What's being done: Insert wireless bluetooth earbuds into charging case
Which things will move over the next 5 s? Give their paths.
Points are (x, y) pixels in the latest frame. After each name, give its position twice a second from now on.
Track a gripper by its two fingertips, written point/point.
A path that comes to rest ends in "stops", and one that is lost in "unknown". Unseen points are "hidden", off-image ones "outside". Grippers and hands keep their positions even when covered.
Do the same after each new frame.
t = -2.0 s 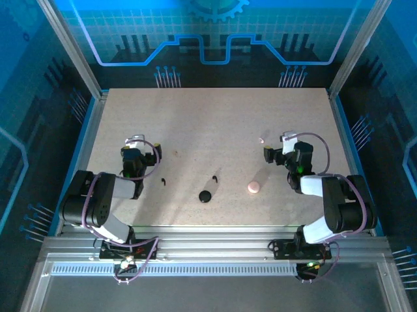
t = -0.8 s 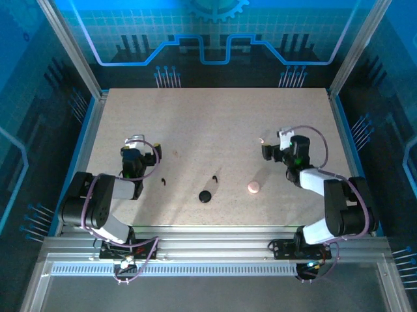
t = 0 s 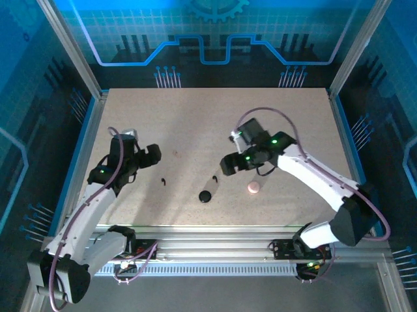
black round earbud charging case: (205, 196) (205, 196) (205, 196) (206, 196) (207, 196) (206, 175) (202, 156) (197, 148) (190, 149) (190, 148) (187, 161)
robot's left gripper: (131, 157)/(153, 152) (125, 177)/(145, 165) (126, 178)/(145, 166) (126, 178)/(145, 166) (126, 179)/(145, 167) (143, 164)/(157, 159) (179, 157)/(189, 166) (186, 153)/(194, 163) (184, 146)/(193, 154) (184, 145)/(190, 150) (186, 148)/(190, 152)
robot's right gripper: (225, 166)/(244, 161) (197, 195)/(213, 186) (198, 198)/(213, 190) (198, 197)/(211, 190) (200, 197)/(210, 192) (201, 173)/(211, 172) (200, 145)/(207, 149) (191, 140)/(197, 145) (186, 142)/(192, 147) (186, 142)/(192, 147) (190, 139)/(201, 144)

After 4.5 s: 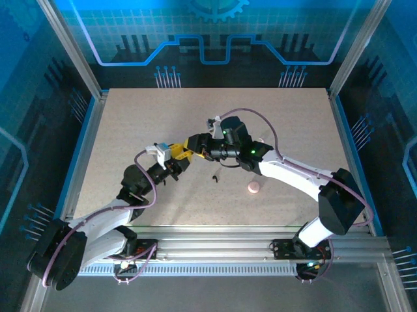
black round earbud charging case: (190, 148) (187, 161) (185, 174) (183, 184) (183, 184) (183, 184) hidden hidden (193, 168) stops
robot's left gripper: (184, 145)/(190, 150) (186, 148)/(191, 152) (175, 144)/(184, 148) (132, 162)/(143, 153) (121, 179)/(132, 166) (121, 179)/(131, 167) (122, 179)/(133, 167) (141, 165)/(150, 158) (168, 158)/(176, 157) (182, 165)/(189, 165) (185, 164)/(191, 165)
robot's right gripper: (186, 142)/(192, 147) (190, 139)/(201, 144) (209, 154)/(222, 155) (189, 168)/(204, 163) (177, 181)/(191, 173) (176, 189)/(189, 180) (182, 185)/(189, 179) (191, 168)/(198, 160) stops

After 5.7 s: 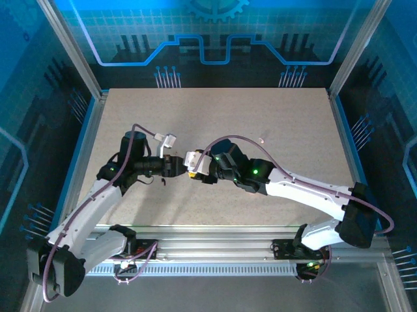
black round earbud charging case: (188, 166) (190, 166) (191, 166) (192, 169) (193, 171) stops
robot's left gripper: (188, 166)/(192, 167) (190, 166)/(192, 166) (189, 167)/(190, 170) (190, 169)/(191, 173) (191, 172)/(192, 175) (190, 170)/(192, 180) (189, 170)/(191, 180) (187, 170)/(190, 179) (185, 169)/(189, 179) (188, 172)/(190, 183) (190, 176)/(191, 180)
robot's right gripper: (191, 166)/(194, 155) (191, 166)/(195, 154) (209, 165)/(216, 146) (203, 174)/(204, 158) (198, 174)/(196, 163) (198, 172)/(197, 168) (198, 171)/(198, 168) (199, 172)/(199, 169) (202, 170)/(202, 168) (199, 176)/(199, 173) (199, 173)/(199, 170)

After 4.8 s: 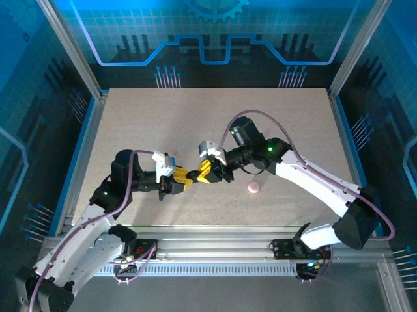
black round earbud charging case: (194, 176) (193, 170) (192, 163) (194, 158) (199, 148) (202, 142) (204, 143) (206, 144) (206, 147) (204, 151) (203, 153)
robot's left gripper: (190, 177)/(191, 181) (189, 171)/(190, 174) (189, 164)/(192, 168) (188, 159)/(193, 166) (187, 152)/(192, 151) (184, 152)/(187, 146) (189, 154)/(191, 145) (190, 152)/(190, 143) (178, 146)/(185, 148) (190, 155)/(198, 161) (193, 154)/(201, 160)
robot's right gripper: (199, 174)/(198, 171) (199, 167)/(200, 164) (200, 161)/(202, 158) (203, 153)/(204, 150) (208, 142)/(209, 140) (208, 141)/(208, 139) (212, 141)/(212, 139) (210, 147)/(211, 145) (216, 147)/(217, 145) (213, 147)/(214, 144) (212, 149)/(212, 146)

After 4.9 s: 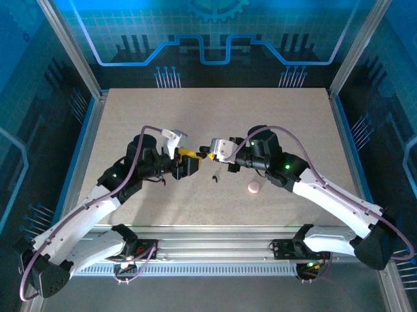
black round earbud charging case: (203, 153) (203, 153) (203, 153) (204, 154) (204, 161) (203, 165) (204, 166) (203, 167) (203, 165) (214, 147) (210, 143)
robot's left gripper: (193, 155)/(200, 161) (198, 155)/(204, 160) (199, 156)/(202, 159) (197, 155)/(200, 159) (196, 160)/(198, 165) (197, 162)/(198, 168) (198, 163)/(198, 169) (197, 164)/(198, 170) (197, 160)/(199, 174) (191, 152)/(200, 168) (198, 147)/(209, 160)
robot's right gripper: (212, 148)/(213, 146) (211, 149)/(212, 146) (211, 149)/(212, 146) (213, 157)/(217, 141) (224, 156)/(230, 141) (211, 161)/(221, 154) (202, 166)/(211, 160) (200, 169)/(207, 164) (201, 168)/(207, 164) (215, 145)/(222, 144) (209, 139)/(215, 141)

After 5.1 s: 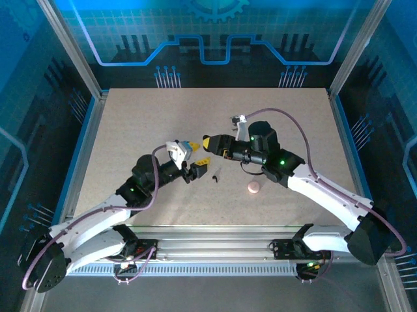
black round earbud charging case: (208, 143) (205, 144) (204, 144) (206, 145) (213, 157) (217, 167) (218, 171) (218, 172) (222, 172) (220, 171) (217, 171)
robot's left gripper: (199, 146)/(209, 158) (200, 144)/(208, 153) (203, 147)/(205, 149) (203, 147)/(205, 149) (211, 162)/(212, 165) (213, 171)/(214, 174) (214, 173)/(214, 177) (214, 174)/(214, 178) (209, 166)/(211, 178) (207, 165)/(210, 180) (210, 168)/(213, 181)
robot's right gripper: (207, 139)/(213, 142) (204, 140)/(210, 143) (203, 139)/(209, 142) (211, 138)/(221, 136) (229, 153)/(234, 136) (228, 165)/(226, 149) (222, 170)/(219, 159) (220, 168)/(219, 164) (224, 165)/(223, 162) (222, 164)/(222, 161) (219, 164)/(219, 161)

